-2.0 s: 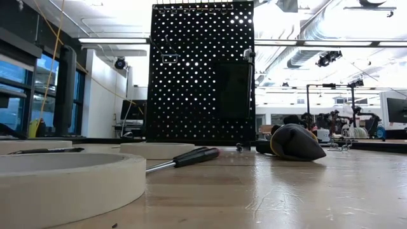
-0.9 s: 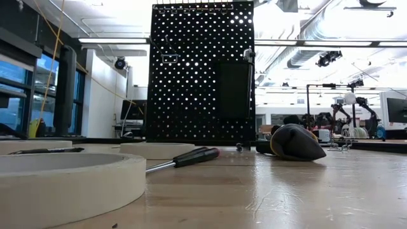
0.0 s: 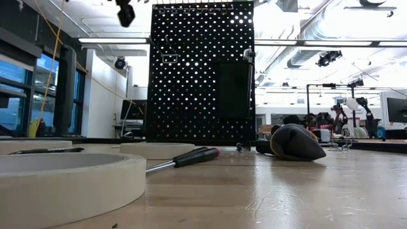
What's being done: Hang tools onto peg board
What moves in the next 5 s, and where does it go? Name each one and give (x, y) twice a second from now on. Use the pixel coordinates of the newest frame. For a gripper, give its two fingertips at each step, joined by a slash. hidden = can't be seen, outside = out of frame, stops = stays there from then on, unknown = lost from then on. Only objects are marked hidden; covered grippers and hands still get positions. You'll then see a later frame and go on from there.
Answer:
silver combination wrench: hidden (150, 3) (156, 13) (156, 18) (156, 24) (156, 29) stops
left gripper: outside (154, 2)/(153, 1) (160, 11)/(159, 10) (145, 14)/(138, 9) (130, 17)/(118, 9) (115, 20)/(97, 9) outside outside outside outside outside

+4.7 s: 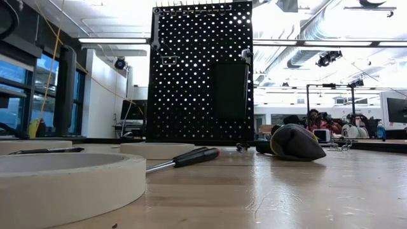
silver combination wrench: hidden hidden (109, 149) (125, 149) (140, 148) (147, 139) hidden hidden hidden hidden (142, 13)
red-capped screwdriver: (179, 162) (179, 162) (179, 162) (179, 162) (179, 162) (214, 164) (294, 171) (372, 188) hidden hidden hidden
black-handled screwdriver: (176, 159) (176, 159) (176, 159) (176, 159) (176, 159) (189, 158) (219, 158) (237, 159) stops
left gripper: outside outside (16, 159)/(22, 151) (46, 157)/(51, 153) (73, 157)/(76, 154) (69, 126)/(75, 121) outside outside outside outside (156, 6)/(155, 4)
right gripper: outside outside (170, 43)/(186, 56) (149, 98)/(164, 103) (135, 149)/(151, 143) (162, 149)/(173, 142) outside outside outside outside outside

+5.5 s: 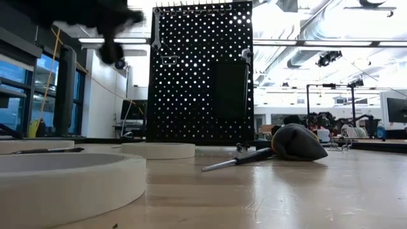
silver combination wrench: (126, 23) hidden (157, 17) (164, 12) (163, 19) (162, 23) (162, 26) (163, 29) stops
left gripper: (144, 18)/(143, 13) outside (164, 11)/(163, 9) (172, 10)/(170, 8) (172, 15)/(170, 13) (159, 29)/(159, 23) (144, 44)/(145, 34) (122, 69)/(127, 57) (80, 119)/(90, 112) (58, 138)/(66, 134) (51, 142)/(58, 140)
right gripper: outside outside outside outside outside outside outside outside outside (256, 39)/(261, 38) (252, 52)/(257, 52)

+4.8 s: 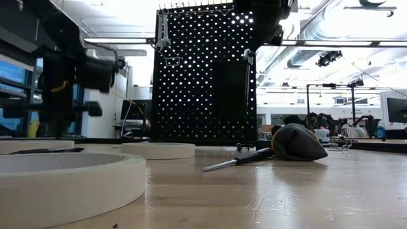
silver combination wrench: hidden hidden hidden hidden hidden hidden hidden hidden hidden (93, 147) (113, 149)
left gripper: (54, 141)/(60, 139) (47, 142)/(55, 141) (49, 141)/(56, 139) (56, 137)/(64, 134) (42, 142)/(55, 141) (37, 141)/(52, 141) (43, 140)/(53, 139) (53, 140)/(60, 139) (46, 144)/(55, 143) (88, 146)/(95, 145) (125, 147)/(133, 146)

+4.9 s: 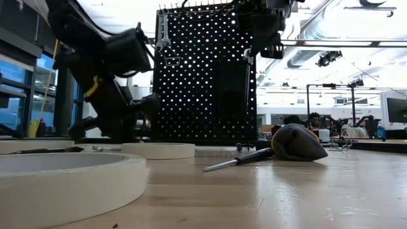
black-handled screwdriver: (240, 160) (240, 160) (240, 160) (240, 160) (256, 161) (296, 164) (336, 168) (344, 169) stops
masking tape roll: (45, 192) (45, 192) (45, 192) (45, 192) (44, 192) (42, 192) (41, 192) (165, 189) (289, 185) stops
masking tape roll: (158, 151) (161, 152) (163, 153) (164, 153) (179, 152) (215, 152) (250, 151) (258, 151) stops
grey and black work gloves: (294, 142) (294, 142) (294, 142) (294, 142) (298, 142) (308, 141) (318, 141) stops
left gripper: (124, 147)/(132, 146) (128, 149)/(137, 147) (126, 151)/(134, 149) (112, 155)/(119, 153) (103, 158)/(109, 155) (101, 158)/(108, 156) (100, 159)/(106, 156) (100, 139)/(106, 135) (100, 122)/(104, 118) (94, 137)/(99, 133) (92, 150)/(98, 146)
right gripper: (249, 57)/(253, 57) (248, 31)/(253, 31) (239, 39)/(250, 38) (207, 103)/(224, 101) (166, 150)/(192, 150) (130, 156)/(197, 157) (94, 163)/(202, 164) (170, 134)/(231, 131) (249, 102)/(255, 96) (226, 96)/(239, 91) (201, 96)/(220, 94)

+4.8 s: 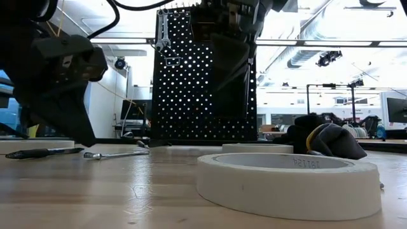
silver combination wrench: (117, 155) (120, 153) (118, 153) (117, 153) (120, 153) (139, 124) (167, 37) hidden hidden hidden hidden
left gripper: (90, 147)/(95, 142) (95, 156)/(101, 151) (85, 163)/(94, 155) (78, 166)/(90, 155) (87, 164)/(97, 153) (91, 120)/(99, 112) (79, 28)/(84, 24) outside outside outside outside
right gripper: (213, 92)/(230, 88) (183, 101)/(204, 102) (163, 111)/(185, 126) (133, 124)/(158, 150) (121, 139)/(140, 157) (139, 121)/(147, 129) (163, 27)/(169, 32) outside outside outside outside

